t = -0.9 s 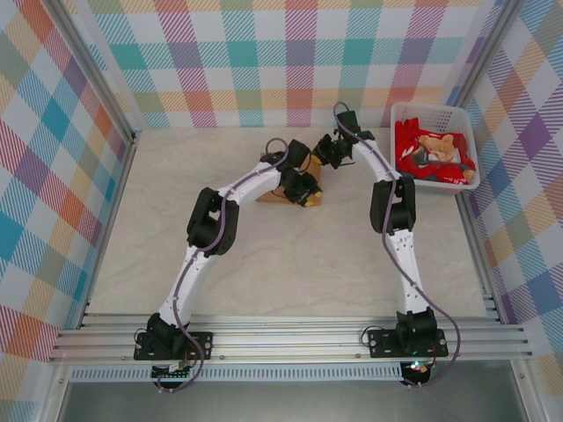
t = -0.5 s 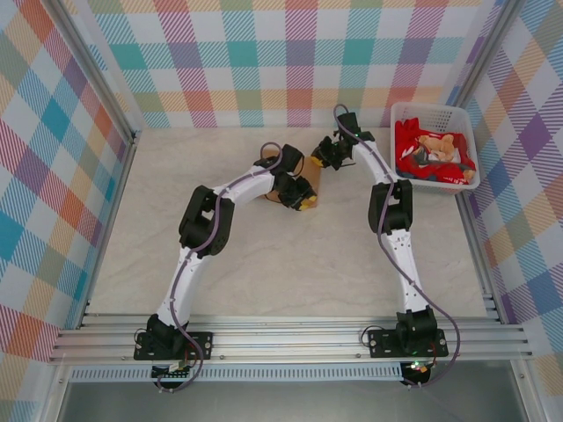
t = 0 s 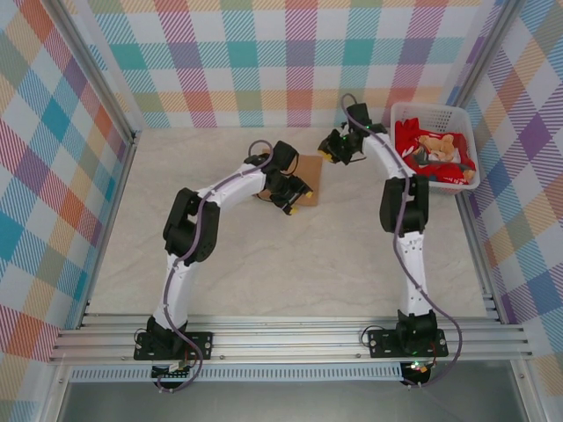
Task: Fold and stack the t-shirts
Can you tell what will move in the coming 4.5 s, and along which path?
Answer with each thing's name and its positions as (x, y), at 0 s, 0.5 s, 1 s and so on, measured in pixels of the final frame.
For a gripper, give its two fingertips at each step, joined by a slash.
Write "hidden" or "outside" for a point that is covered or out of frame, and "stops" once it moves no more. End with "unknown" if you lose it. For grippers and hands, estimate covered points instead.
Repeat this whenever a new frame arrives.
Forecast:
folded brown t-shirt: (290, 179) (290, 179) (280, 175) (234, 165) (195, 157) (172, 152) stops
robot's left gripper: (297, 209)/(308, 198) (295, 194)/(301, 180) (281, 195)/(284, 182) (226, 189)/(223, 177) (176, 180)/(173, 168) (177, 171)/(174, 157) (158, 141)/(165, 108) (139, 232)/(169, 212) (163, 234)/(193, 224) (170, 216)/(199, 209)
robot's right gripper: (320, 152)/(323, 155) (337, 154)/(341, 158) (342, 167)/(346, 171) (346, 176)/(350, 180) (347, 181)/(351, 185) (348, 184)/(352, 189) (347, 164)/(366, 183) (372, 193)/(401, 206) (378, 224)/(409, 227) (378, 206)/(407, 210)

